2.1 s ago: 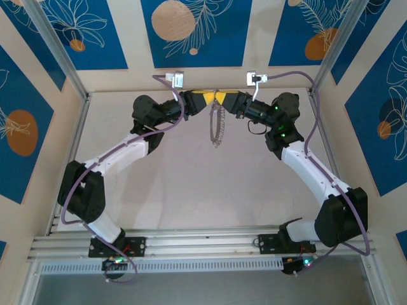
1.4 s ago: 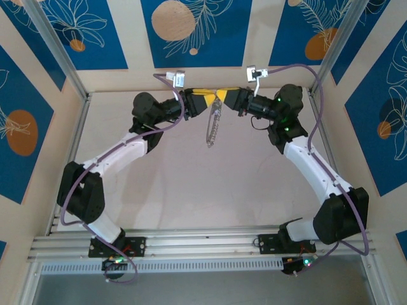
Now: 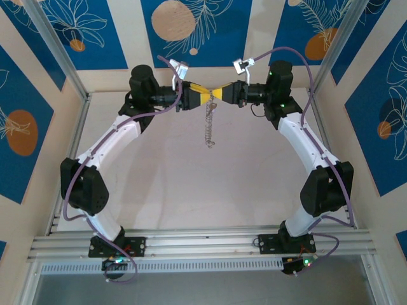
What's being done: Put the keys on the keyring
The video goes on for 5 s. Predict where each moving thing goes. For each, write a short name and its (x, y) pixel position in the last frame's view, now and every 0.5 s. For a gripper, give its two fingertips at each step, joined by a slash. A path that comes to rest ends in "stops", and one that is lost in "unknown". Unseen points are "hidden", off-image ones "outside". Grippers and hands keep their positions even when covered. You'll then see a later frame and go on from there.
large metal keyring holder: (209, 121) (211, 119) (210, 120) (211, 119) (212, 119) (213, 121) (213, 120) (214, 119) (214, 119) (214, 125) (216, 126)
key with lilac tag: (213, 106) (213, 105) (213, 106) (214, 105) (216, 105) (217, 107) (216, 109) (215, 111) (218, 113) (221, 112) (223, 111)
robot's left gripper: (209, 93)/(209, 96) (210, 93)/(210, 95) (211, 95)/(211, 95) (213, 94)/(213, 94) (213, 93)/(213, 93) (216, 95)/(216, 95) (216, 96)/(216, 96) (216, 96)/(216, 96) (216, 97)/(216, 97) (215, 101)/(215, 102) (216, 104)/(216, 104)
robot's right gripper: (213, 92)/(213, 92) (212, 93)/(212, 92) (212, 93)/(212, 92) (223, 97)/(224, 94) (227, 112)/(230, 109) (219, 113)/(222, 109) (214, 110)/(217, 107) (215, 108)/(215, 107) (218, 109)/(218, 109) (220, 106)/(220, 106) (222, 107)/(222, 107)

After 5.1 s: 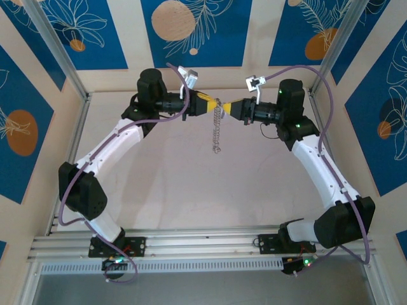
large metal keyring holder: (217, 126) (217, 126) (217, 127) (217, 129) (222, 128) (222, 129) (223, 128) (218, 126) (215, 130) (209, 137) (204, 141)
key with lilac tag: (224, 111) (225, 112) (224, 112) (224, 112) (226, 111) (227, 113) (225, 116) (221, 118) (211, 127) (200, 144) (193, 157)
robot's left gripper: (216, 104)/(216, 104) (217, 104)/(217, 104) (216, 104)/(216, 104) (217, 105)/(217, 105) (217, 108)/(217, 109) (214, 110)/(216, 116) (206, 116)/(209, 121) (205, 117)/(208, 122) (204, 119)/(207, 124) stops
robot's right gripper: (224, 106)/(224, 106) (225, 106)/(225, 106) (220, 107)/(220, 107) (222, 106)/(222, 106) (226, 106)/(226, 106) (229, 108)/(229, 108) (225, 111)/(225, 111) (223, 111)/(223, 111) (211, 122)/(211, 122) (199, 144)/(199, 144) (186, 159)/(191, 160)

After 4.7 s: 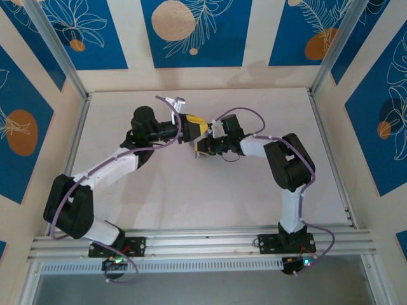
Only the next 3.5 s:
key with lilac tag: (197, 151) (192, 159) stops
robot's left gripper: (204, 121)/(207, 125) (202, 122)/(205, 126) (176, 113)/(191, 123) (131, 122)/(155, 125) (122, 143)/(144, 145) (123, 147)/(144, 149) (125, 143)/(146, 145) (125, 144)/(146, 146)
robot's right gripper: (195, 149)/(196, 149) (188, 155)/(193, 156) (219, 126)/(232, 128) (256, 125)/(276, 132) (264, 138)/(285, 141) (260, 143)/(280, 144) (259, 142)/(279, 142) (257, 141)/(278, 141)

